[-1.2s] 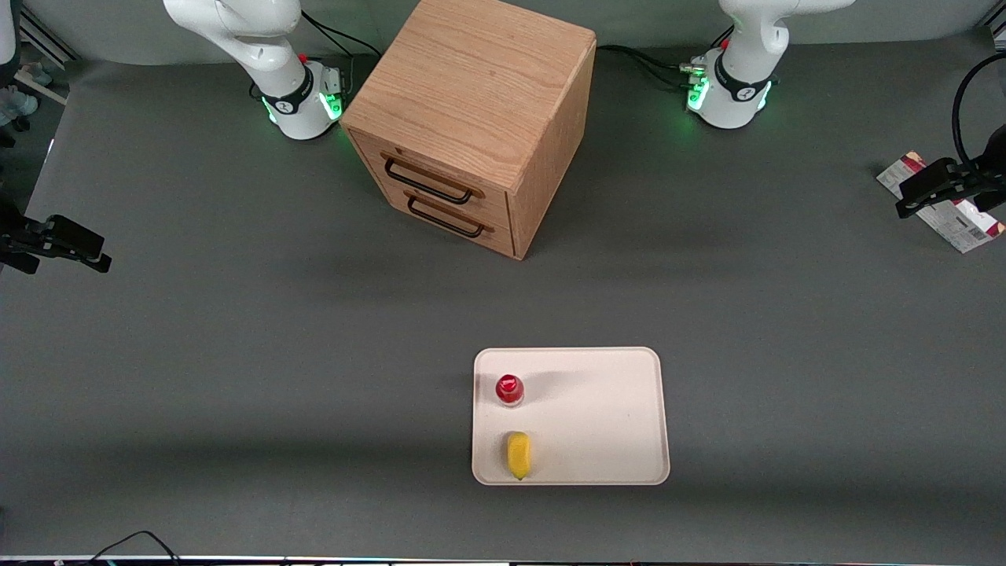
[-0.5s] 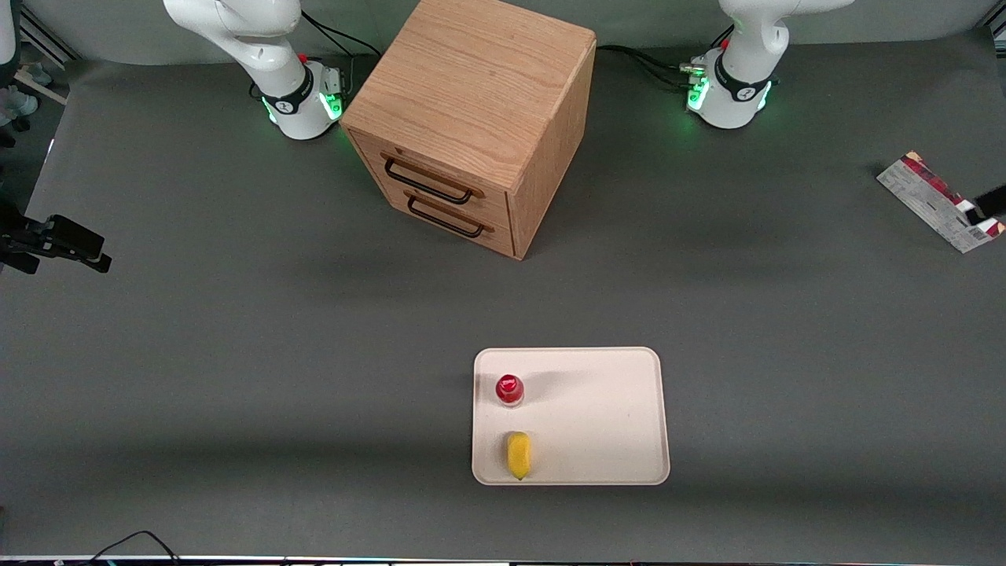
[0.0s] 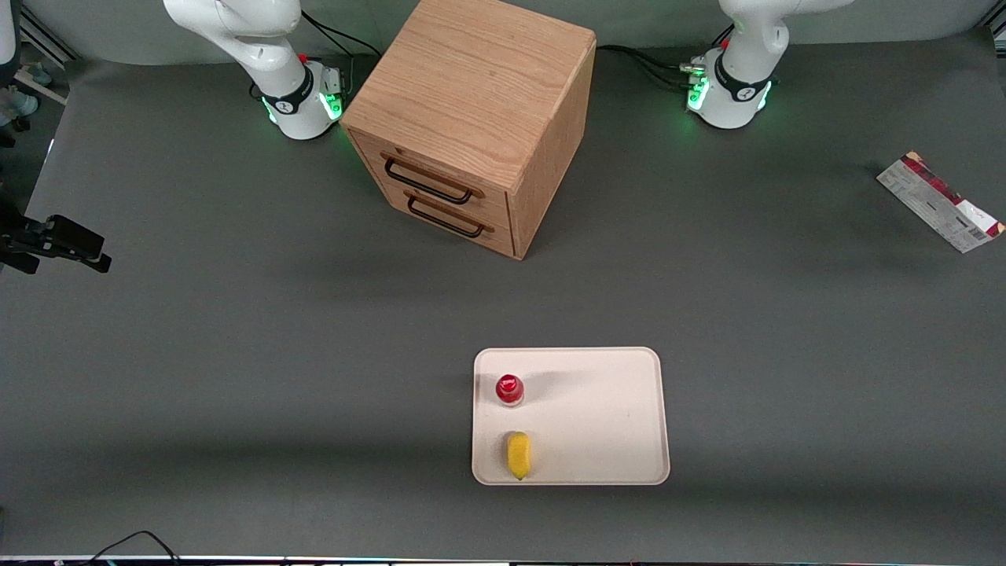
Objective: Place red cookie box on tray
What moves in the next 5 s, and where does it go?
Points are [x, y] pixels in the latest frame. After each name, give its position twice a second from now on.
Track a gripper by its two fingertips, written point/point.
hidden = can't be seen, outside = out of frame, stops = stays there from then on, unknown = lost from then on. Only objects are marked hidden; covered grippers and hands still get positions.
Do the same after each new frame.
red and white cookie box: [940, 203] [940, 203] [940, 203] [940, 203] [940, 203] [939, 211] [932, 260] [924, 310] [858, 360] [734, 395] [670, 404]
gripper: outside outside [974, 211]/[1004, 185] [941, 200]/[970, 175] [931, 208]/[957, 185] [935, 206]/[940, 202] [944, 230]/[946, 229] [951, 291]/[953, 291] [850, 361]/[853, 361] [720, 400]/[723, 400] [647, 408]/[650, 408]

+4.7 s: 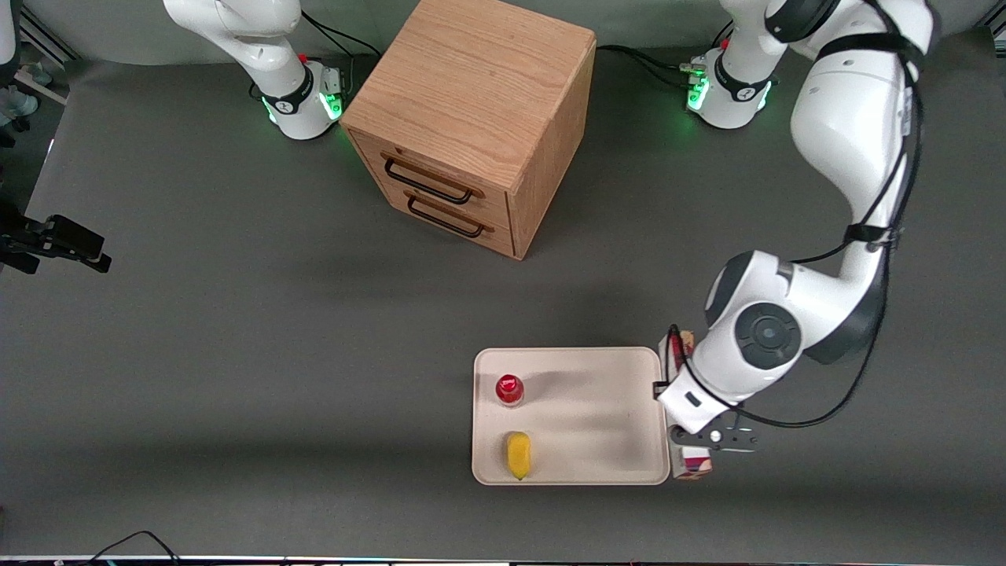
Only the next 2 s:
red and white cookie box: [684, 404] [661, 404] [644, 405] stops
gripper: [682, 404]/[684, 405] [640, 404]/[642, 404] [640, 406]/[642, 406] [634, 414]/[671, 414] [703, 389]/[760, 386]

